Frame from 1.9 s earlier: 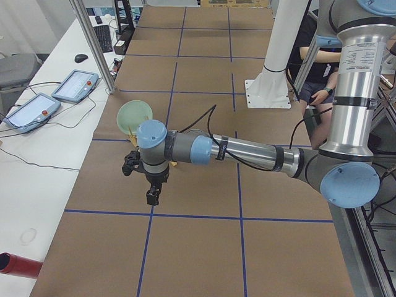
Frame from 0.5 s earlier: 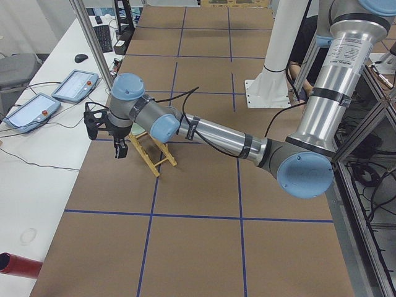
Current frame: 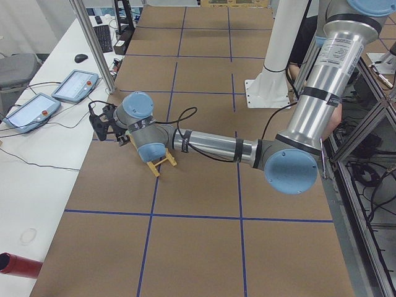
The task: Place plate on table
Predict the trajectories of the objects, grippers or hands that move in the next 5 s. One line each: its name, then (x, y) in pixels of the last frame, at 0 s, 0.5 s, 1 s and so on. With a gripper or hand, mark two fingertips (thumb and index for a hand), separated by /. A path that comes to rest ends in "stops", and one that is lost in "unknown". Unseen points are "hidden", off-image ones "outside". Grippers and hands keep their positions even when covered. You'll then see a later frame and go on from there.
pale green plate: hidden hidden hidden (134, 118) (134, 118) (134, 118) (134, 115) (132, 107) (130, 99) (139, 96) (158, 98)
black robot gripper: (121, 145)/(127, 142) (125, 132)/(131, 130) (130, 119)/(135, 117) (135, 106)/(139, 104) (135, 106)/(139, 105) (135, 108)/(139, 107) (135, 107)/(138, 106) (135, 98)/(137, 96) (134, 88)/(137, 87) (144, 85)/(146, 84) (163, 87)/(165, 86)

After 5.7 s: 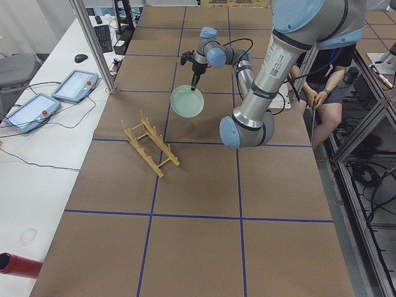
pale green plate: (187, 101) (188, 105) (189, 109) (189, 114) stops
black robot gripper: (192, 90)/(194, 90) (195, 97)/(197, 97) (197, 100)/(198, 100) (194, 96)/(196, 97) (182, 92)/(185, 93) (158, 98)/(161, 99) (134, 127)/(139, 128) (138, 156)/(143, 157) (153, 186)/(157, 186) (168, 216)/(172, 216) (170, 219)/(174, 219)
human hand on the right: (316, 100)/(314, 107) (316, 100)/(314, 107) (316, 100)/(314, 107) (316, 101)/(314, 108) (317, 101)/(314, 109) (318, 101)/(316, 108) outside outside outside (317, 88)/(316, 95) (319, 88)/(317, 93)

